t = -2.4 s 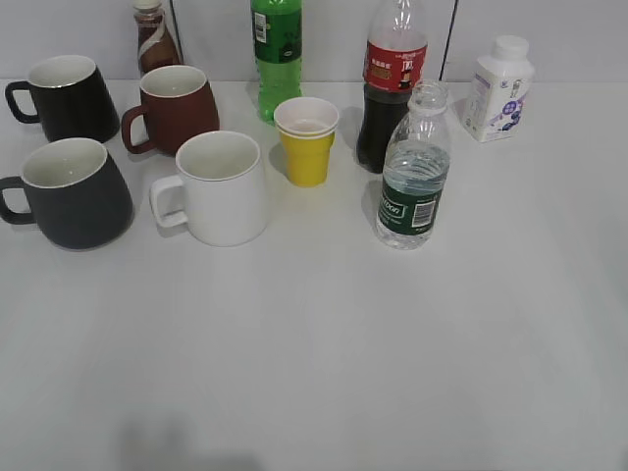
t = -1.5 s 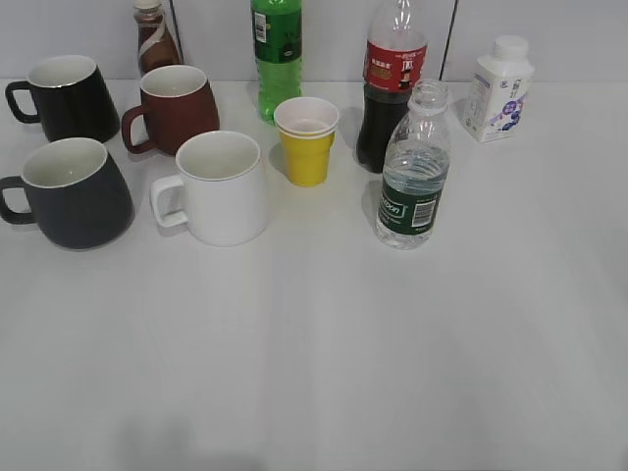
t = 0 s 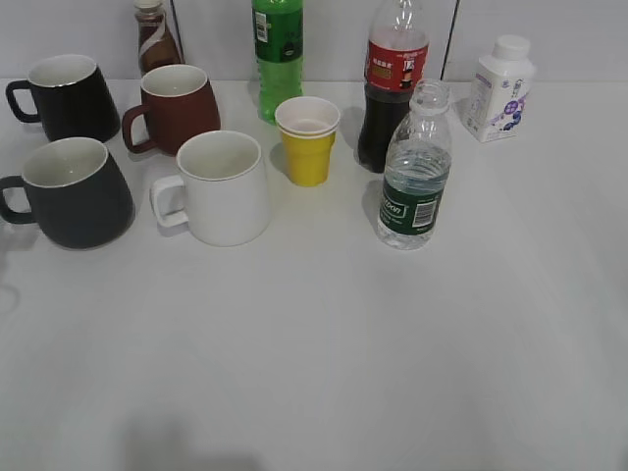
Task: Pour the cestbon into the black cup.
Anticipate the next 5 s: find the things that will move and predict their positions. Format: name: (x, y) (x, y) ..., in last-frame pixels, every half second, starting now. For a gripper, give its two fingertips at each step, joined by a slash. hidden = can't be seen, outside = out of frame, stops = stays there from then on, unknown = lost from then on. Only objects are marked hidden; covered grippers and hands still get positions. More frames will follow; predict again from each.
dark gray mug: (73, 193) (73, 193) (73, 193) (75, 193) (62, 165) (81, 162) (100, 159) (176, 197) (246, 239) (278, 202) (289, 196)
clear Cestbon water bottle with green label: (413, 170) (413, 170) (413, 170) (413, 170) (413, 170) (414, 169) (416, 169) (401, 133) (391, 65) (398, 59) (402, 59)
robot's left gripper: outside outside outside/(12, 209) (18, 188)/(22, 189) (3, 150)/(7, 151) outside (12, 95)/(16, 96) (139, 140)/(142, 143) (205, 174)/(208, 177) (241, 139)/(245, 142) (239, 142)/(242, 145)
robot's right gripper: outside outside outside outside outside (497, 161)/(553, 144) (403, 208)/(457, 194) (367, 188)/(402, 170) (374, 97)/(402, 47) (378, 88)/(391, 28) (384, 86)/(385, 26)

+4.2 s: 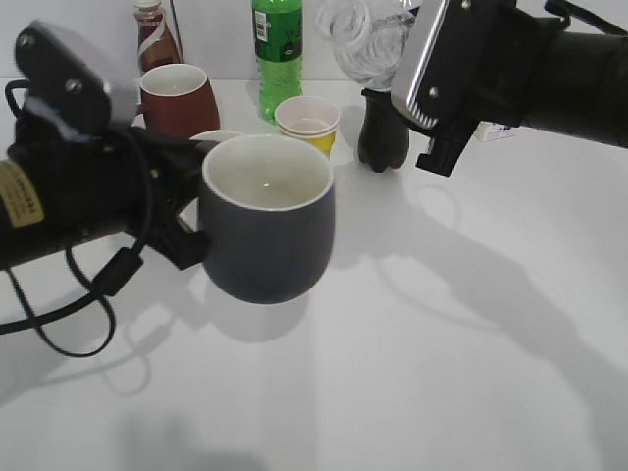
dark gray mug: (263, 218) (290, 189) (288, 203) (286, 212) (286, 217) (289, 209) (231, 128) (122, 85) (64, 123) (79, 175) (81, 192)
clear Cestbon water bottle with green label: (392, 53) (402, 63) (402, 55) (402, 48) (402, 42) (398, 37) (404, 32) (444, 63) (477, 97) stops
robot's left gripper: (219, 160)/(222, 163) (241, 134)/(245, 136) (237, 148)/(240, 151) (239, 164)/(243, 167) (239, 165)/(242, 168) (239, 164)/(243, 167) (220, 104)/(223, 106) (1, 24)/(5, 25) outside/(3, 116) (29, 159)/(33, 159) (25, 178)/(33, 180)
robot's right gripper: (374, 87)/(394, 30) (381, 89)/(387, 29) (386, 73)/(387, 12) (391, 63)/(391, 3) (391, 52)/outside (387, 46)/outside (352, 59)/(389, 23) (430, 72)/(471, 58) (439, 127)/(479, 114) stops

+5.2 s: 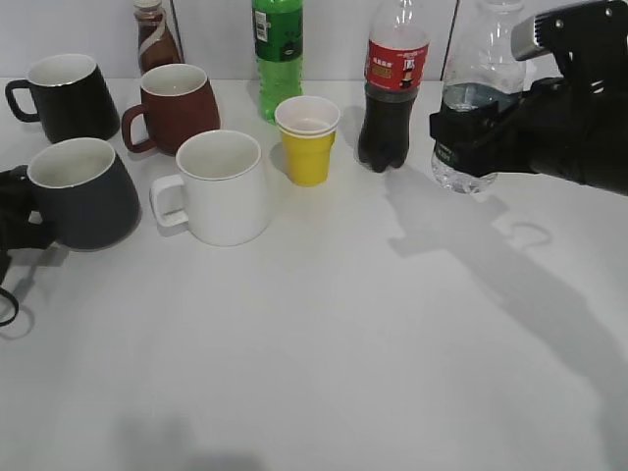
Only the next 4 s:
clear Cestbon water bottle with green label: (479, 97) (484, 106) (448, 174) (438, 180) stops
robot's left gripper: (17, 182)/(36, 186) outside/(20, 198) outside outside outside stops
robot's right gripper: (439, 125)/(480, 112) (444, 133)/(485, 123) (410, 205)/(445, 190) (441, 101)/(506, 70) outside outside stops

